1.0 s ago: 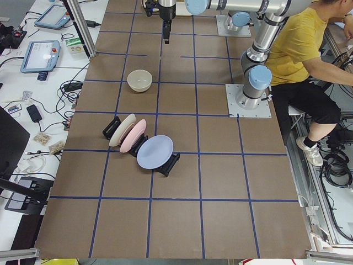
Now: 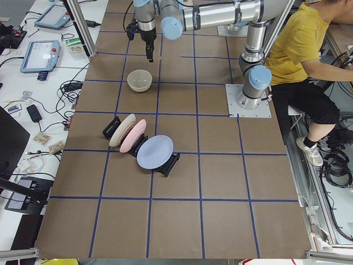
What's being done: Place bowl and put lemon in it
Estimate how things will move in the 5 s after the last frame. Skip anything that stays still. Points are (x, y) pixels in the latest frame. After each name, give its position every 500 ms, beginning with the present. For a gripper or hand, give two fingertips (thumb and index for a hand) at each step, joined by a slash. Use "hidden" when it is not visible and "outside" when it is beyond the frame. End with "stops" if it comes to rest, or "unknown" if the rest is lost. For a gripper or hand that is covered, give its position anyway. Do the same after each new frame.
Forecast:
cream bowl: (140, 81) (140, 81) (140, 81) (140, 81) (140, 81) (143, 66) (147, 52) (152, 52) (157, 51) stops
right gripper: (151, 62)/(150, 58) (138, 82)/(137, 78) (136, 86)/(136, 82) (136, 88)/(136, 85) (136, 90)/(136, 87) (139, 76)/(139, 73) (144, 63)/(144, 60) (150, 62)/(150, 59) (156, 61)/(156, 58) (155, 59)/(155, 55) (158, 53)/(157, 49)

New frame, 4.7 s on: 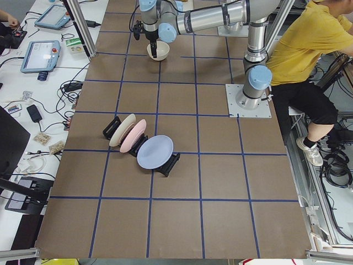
yellow lemon: hidden hidden (159, 24) (160, 35) (160, 46) (160, 48) (159, 51) stops
right gripper: (154, 58)/(154, 54) (160, 51)/(159, 47) (164, 44)/(164, 40) (165, 42)/(165, 39) (165, 41)/(165, 38) (165, 41)/(165, 37) (166, 40)/(166, 37) stops
left gripper: outside outside (156, 28)/(159, 25) (157, 39)/(160, 36) (157, 49)/(160, 46) (156, 51)/(159, 47) (156, 53)/(159, 49) (156, 44)/(158, 40) (156, 31)/(157, 27) (153, 21)/(154, 18) (150, 12)/(152, 9)
bystander's hand: (12, 26)/(18, 28) outside outside outside outside outside (8, 17)/(12, 15) (13, 20)/(17, 17) (18, 23)/(23, 19) outside outside

